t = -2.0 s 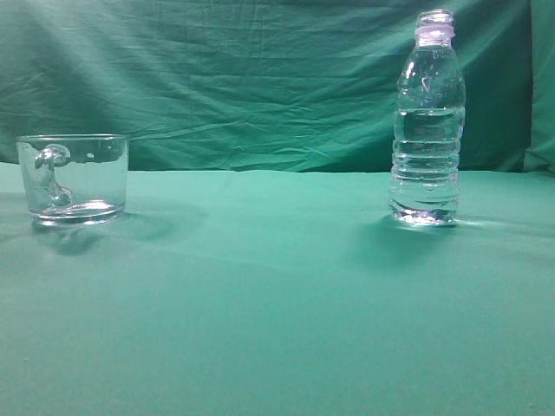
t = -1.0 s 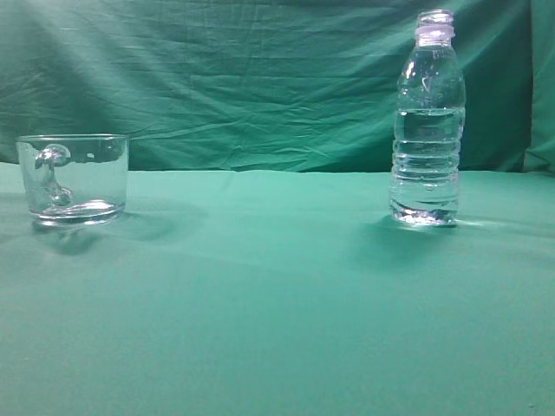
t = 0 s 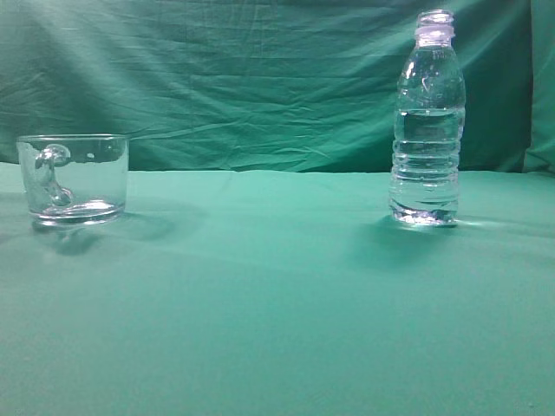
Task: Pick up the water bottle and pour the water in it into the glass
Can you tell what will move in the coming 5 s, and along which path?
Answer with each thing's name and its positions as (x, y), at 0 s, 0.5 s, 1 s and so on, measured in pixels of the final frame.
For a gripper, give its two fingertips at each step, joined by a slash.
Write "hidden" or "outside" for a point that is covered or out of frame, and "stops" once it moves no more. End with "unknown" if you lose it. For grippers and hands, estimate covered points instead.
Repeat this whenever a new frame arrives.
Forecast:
clear plastic water bottle: (429, 121) (429, 121) (429, 121) (429, 121) (429, 121) (430, 121) (423, 110) (402, 82) (381, 53) (293, 55) (221, 69)
robot's right gripper: outside outside outside (462, 31)/(503, 41) (422, 112)/(484, 125) (394, 155)/(451, 167) (396, 152)/(427, 159) (395, 153)/(426, 159) (359, 96)/(385, 96) (277, 82)/(299, 72) (206, 115)/(222, 97)

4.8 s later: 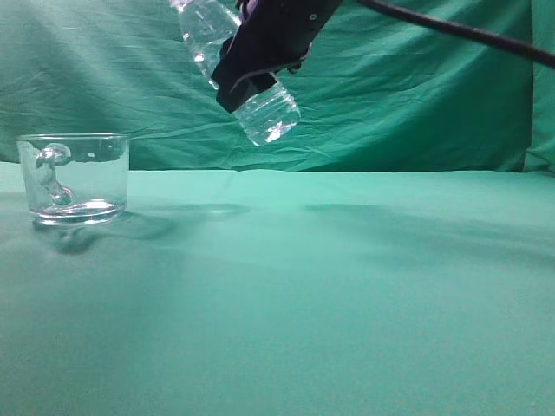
clear plastic water bottle: (230, 63) (207, 78) (183, 94) (167, 106) (177, 110) (179, 111) (179, 111) (179, 110) (177, 104) (194, 72) (286, 14)
robot's right gripper: (228, 102)/(247, 87) (189, 136)/(199, 114) (179, 138)/(181, 112) (192, 141)/(188, 114) (202, 139)/(192, 112) (204, 139)/(193, 111) (203, 137)/(194, 112) (207, 137)/(197, 112) (197, 137)/(192, 112) (173, 103)/(195, 93) (233, 5)/(262, 8)

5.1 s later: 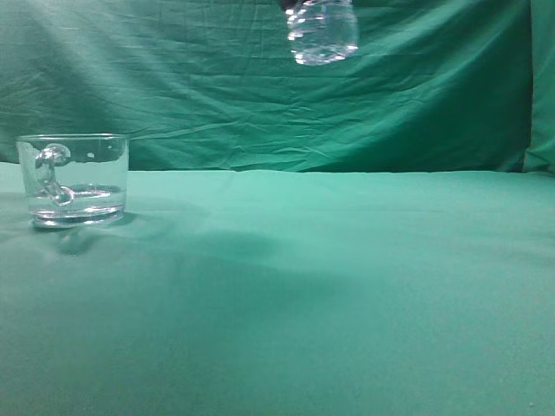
clear plastic water bottle: (308, 0) (436, 0) (447, 12) (441, 61) (440, 102) (439, 121) stops
robot's right gripper: (284, 4)/(312, 7) (422, 10)/(448, 17) (416, 23)/(434, 27) (397, 107)/(415, 111) (402, 155)/(421, 156) (394, 142)/(428, 144) (402, 41)/(441, 43) outside outside stops

